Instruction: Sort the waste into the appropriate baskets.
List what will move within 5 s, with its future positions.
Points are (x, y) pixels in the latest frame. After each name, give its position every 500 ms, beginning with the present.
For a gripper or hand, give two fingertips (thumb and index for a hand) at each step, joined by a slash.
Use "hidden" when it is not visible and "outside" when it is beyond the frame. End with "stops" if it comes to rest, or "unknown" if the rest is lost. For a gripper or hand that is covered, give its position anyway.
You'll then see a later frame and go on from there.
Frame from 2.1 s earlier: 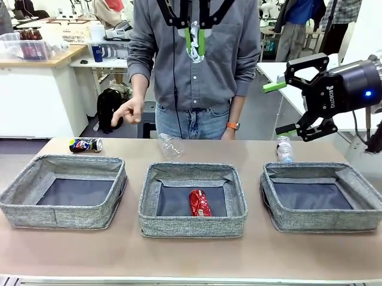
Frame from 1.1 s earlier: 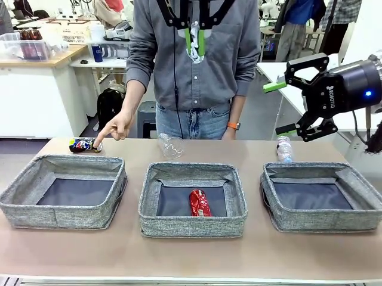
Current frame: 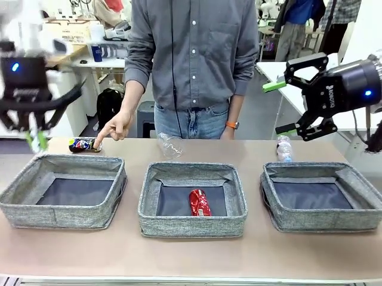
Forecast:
crumpled white tissue: (36, 137) (42, 147) (48, 158) (54, 168) (64, 181) (73, 194) (76, 199) stops
hand on the left: (119, 132)/(95, 148) (119, 133)/(95, 149) (119, 134)/(96, 149) (119, 135)/(96, 150) (120, 135)/(97, 150) (120, 135)/(97, 150) (133, 134)/(120, 146) (143, 141)/(137, 148) (138, 141)/(133, 148) (138, 139)/(133, 146) (135, 131)/(124, 138)
hand on the right: (220, 144)/(223, 151) (220, 144)/(223, 151) (220, 144)/(223, 151) (220, 144)/(223, 151) (219, 143)/(222, 151) (218, 143)/(221, 151) (213, 143)/(216, 150) (204, 142)/(207, 150) (203, 143)/(206, 151) (206, 143)/(209, 151) (210, 144)/(213, 152)
robot's left gripper: (42, 150)/(37, 150) (37, 209)/(32, 210) (51, 182)/(47, 183) (58, 173)/(54, 175) (72, 165)/(41, 178) (72, 165)/(45, 177) (88, 151)/(57, 168) (105, 96)/(91, 128) (63, 76)/(82, 118) (71, 75)/(86, 116) (72, 74)/(86, 115)

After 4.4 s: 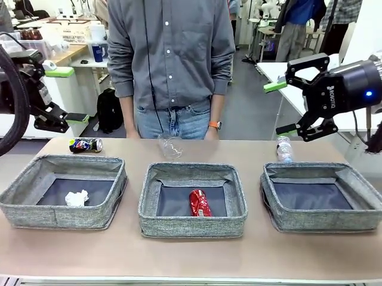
hand on the left: (138, 141)/(134, 148) (136, 132)/(126, 139) (133, 124)/(118, 131) (129, 117)/(110, 125) (123, 118)/(102, 129) (118, 118)/(98, 131) stops
hand on the right: (205, 143)/(208, 151) (209, 144)/(212, 151) (213, 144)/(216, 152) (217, 145)/(219, 153) stops
robot's left gripper: (71, 75)/(86, 116) (72, 74)/(86, 115) (72, 74)/(86, 115) (72, 74)/(86, 115) (72, 74)/(86, 115) (72, 74)/(86, 115) (62, 119)/(72, 142) (71, 126)/(74, 119) (79, 137)/(79, 121) (78, 135)/(77, 121) (63, 133)/(67, 118)

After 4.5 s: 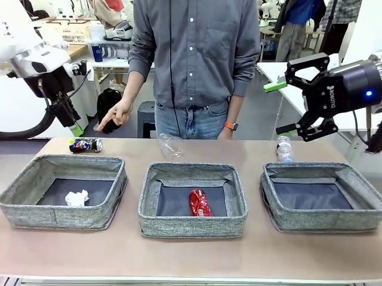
hand on the left: (119, 118)/(98, 130) (119, 118)/(98, 131) (119, 119)/(98, 131) (119, 119)/(98, 132) (119, 119)/(99, 132) (120, 119)/(100, 132) (120, 119)/(100, 132) (120, 119)/(100, 132) (119, 120)/(100, 133) (118, 120)/(100, 133) (121, 120)/(107, 133)
robot's left gripper: (78, 135)/(77, 121) (63, 133)/(67, 118) (68, 140)/(72, 125) (72, 140)/(76, 125) (77, 140)/(82, 126) (77, 146)/(82, 132) (79, 150)/(84, 137) (80, 151)/(82, 142) stops

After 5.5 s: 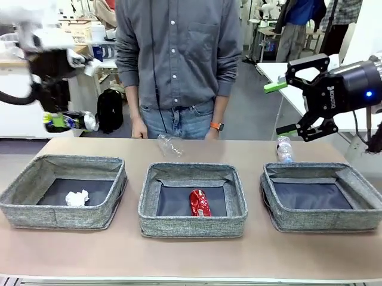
black Pepsi can: (70, 122) (54, 123) (75, 124) (183, 109) (188, 87) (192, 65) (198, 48) (206, 39) (214, 29) (208, 38) (211, 36)
hand on the left: (146, 138)/(140, 144) (137, 140)/(133, 147) (138, 141)/(134, 148) (143, 141)/(138, 148) (149, 141)/(144, 147) (154, 140)/(149, 147) (157, 139)/(153, 147) stops
hand on the right: (205, 144)/(208, 151) (201, 142)/(204, 150) (204, 142)/(207, 150) (209, 144)/(213, 151) (214, 144)/(217, 151) (219, 144)/(222, 151) (221, 144)/(224, 151) stops
robot's left gripper: (63, 126)/(67, 123) (41, 127)/(51, 122) (60, 128)/(67, 124) (174, 109)/(167, 108) (197, 96)/(181, 94) (201, 62)/(182, 63) (207, 55)/(187, 57) (212, 48)/(190, 54) (229, 22)/(207, 31) (222, 30)/(200, 38) (224, 28)/(202, 36)
robot's right gripper: (276, 131)/(265, 91) (276, 131)/(265, 91) (278, 130)/(267, 90) (359, 123)/(352, 80) (355, 127)/(345, 85) stops

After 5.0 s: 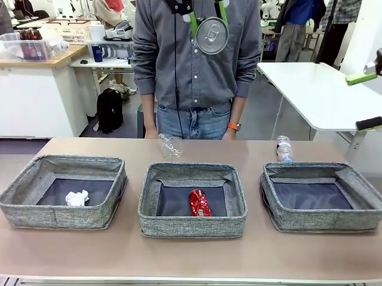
black Pepsi can: (211, 36) (211, 36) (211, 36) (211, 36) (211, 36) (207, 55) (203, 107) (190, 149) (182, 177) (180, 201) (171, 203)
hand on the left: (157, 139)/(153, 147) (159, 136)/(155, 144) (177, 113)/(181, 119) (186, 126)/(176, 141) (190, 129)/(178, 145) stops
robot's left gripper: (224, 28)/(202, 36) (224, 28)/(203, 36) (224, 28)/(203, 36) (224, 28)/(203, 36) (224, 28)/(203, 36) (221, 47)/(200, 53) (215, 104)/(197, 108) (203, 168)/(187, 171) (193, 170)/(178, 173) (197, 168)/(173, 174) (202, 164)/(170, 171)

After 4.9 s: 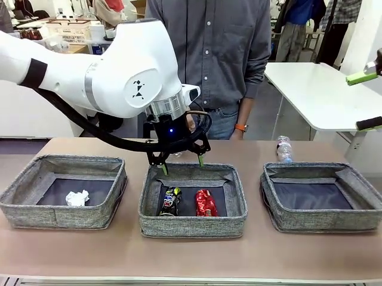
hand on the left: (194, 129)/(182, 147) (177, 134)/(168, 147) (159, 139)/(154, 147) (154, 140)/(149, 147) (151, 141)/(146, 148) (148, 141)/(144, 148) (154, 135)/(150, 140) (168, 121)/(161, 129) (182, 110)/(171, 124) stops
hand on the right: (230, 145)/(232, 153) (225, 144)/(228, 152) (221, 144)/(223, 151) (220, 144)/(222, 152) (219, 144)/(222, 152) (219, 144)/(222, 152) (220, 144)/(223, 152) (223, 143)/(225, 151) (226, 143)/(228, 151) stops
robot's left gripper: (202, 164)/(169, 172) (213, 137)/(179, 149) (163, 63)/(139, 94) (86, 74)/(73, 110) (82, 79)/(70, 117) (81, 76)/(69, 114) (81, 76)/(69, 114) (81, 76)/(69, 114) (81, 76)/(69, 114) (81, 76)/(69, 114) (103, 78)/(85, 112)

